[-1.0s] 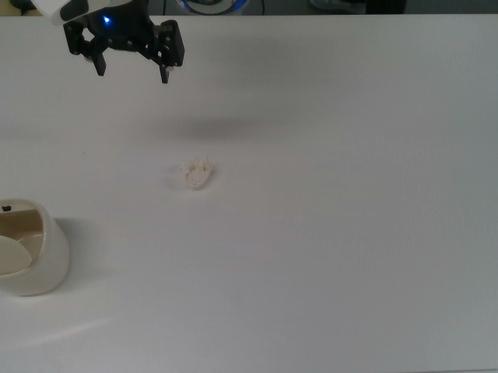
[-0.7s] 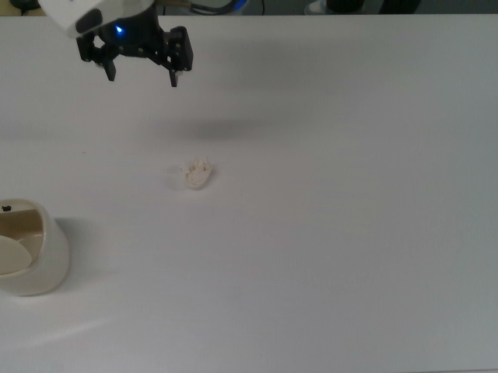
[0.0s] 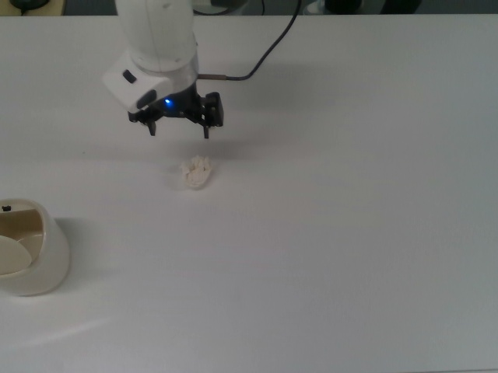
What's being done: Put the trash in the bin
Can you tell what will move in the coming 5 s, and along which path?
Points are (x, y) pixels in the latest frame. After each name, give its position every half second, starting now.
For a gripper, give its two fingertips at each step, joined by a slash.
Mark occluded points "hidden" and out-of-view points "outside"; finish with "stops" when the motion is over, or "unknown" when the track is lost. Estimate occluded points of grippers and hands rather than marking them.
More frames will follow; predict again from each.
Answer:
crumpled white tissue: (197, 173) (197, 173) (193, 173) (183, 178) (130, 186) (41, 182) hidden hidden (23, 253) stops
gripper: (154, 131)/(203, 134) (179, 157)/(223, 162) (166, 167)/(208, 172) (175, 177)/(194, 180) (134, 189)/(147, 193) (33, 176)/(45, 184) outside outside outside/(9, 245) outside/(9, 245) (5, 185)/(44, 217)

